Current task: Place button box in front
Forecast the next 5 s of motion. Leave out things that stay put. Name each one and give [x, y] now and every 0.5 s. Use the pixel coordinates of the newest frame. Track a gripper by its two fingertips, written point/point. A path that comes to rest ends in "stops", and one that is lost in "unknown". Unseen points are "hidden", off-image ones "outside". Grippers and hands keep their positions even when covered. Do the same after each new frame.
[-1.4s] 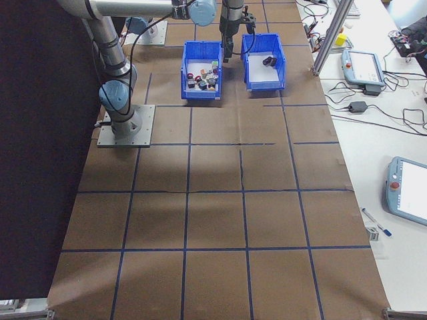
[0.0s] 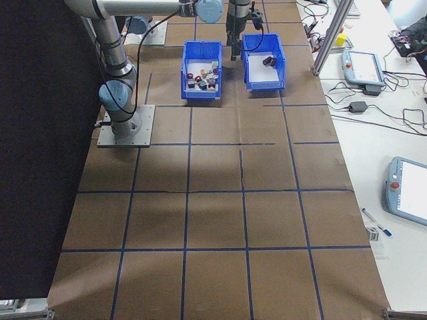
blue bin with dark cylinders: [264, 62] [264, 62] [264, 62] [264, 62] [264, 62] [264, 62] [264, 62] [265, 61] [269, 58] [274, 55] [283, 61]
robot's left gripper: outside outside outside outside/[210, 3] [184, 23]/[199, 28] [181, 40]/[197, 42] [181, 52]/[197, 54] [179, 57]/[195, 60] [183, 63]/[188, 64] [185, 64]/[185, 64] [187, 60]/[187, 60]
robot's right gripper: [228, 46]/[232, 60] [240, 45]/[247, 58] [242, 44]/[255, 55] [242, 41]/[259, 48] [241, 35]/[259, 38] [242, 39]/[259, 40] [240, 48]/[257, 48] [245, 56]/[251, 56] [249, 55]/[250, 55] [255, 47]/[256, 47] [262, 52]/[263, 52]

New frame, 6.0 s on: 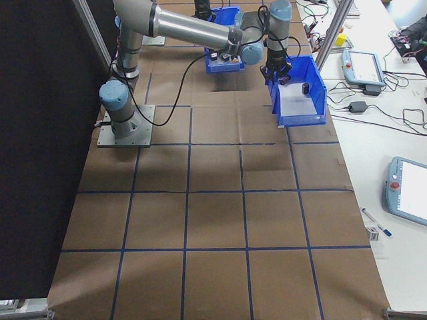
blue bin of coloured buttons: [223, 41] [242, 49] [255, 55] [258, 57] [260, 59] stops
blue bin with dark cylinders: [298, 91] [277, 104] [260, 112] [251, 112] [245, 112] [238, 111] [227, 106] [216, 101] [209, 93] [208, 81] [207, 73]
robot's left gripper: [214, 35]/[214, 35] [230, 44]/[230, 44] [236, 51]/[237, 51] [241, 54]/[243, 53] [242, 56]/[250, 55] [244, 54]/[253, 53] [238, 42]/[251, 42] [220, 12]/[231, 17] outside/[211, 3] outside outside
robot's right gripper: [271, 92]/[272, 92] [252, 100]/[253, 100] [234, 102]/[235, 102] [226, 103]/[227, 103] [221, 102]/[222, 102] [216, 101]/[217, 101] [205, 98]/[206, 98] [195, 92]/[196, 92] [190, 83]/[192, 83] [190, 71]/[191, 71] [191, 61]/[192, 61]

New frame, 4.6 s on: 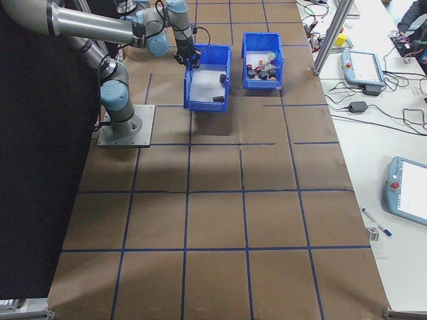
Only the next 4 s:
blue bin with dark cylinders: [207, 78] [207, 71] [207, 68] [206, 70] stops
robot's right gripper: [190, 68]/[192, 68] [191, 60]/[192, 60] [190, 61]/[192, 61] [182, 59]/[199, 59] [179, 52]/[196, 52] [185, 50]/[202, 51] [205, 49]/[220, 56] [219, 46]/[225, 59] [227, 50]/[227, 64]

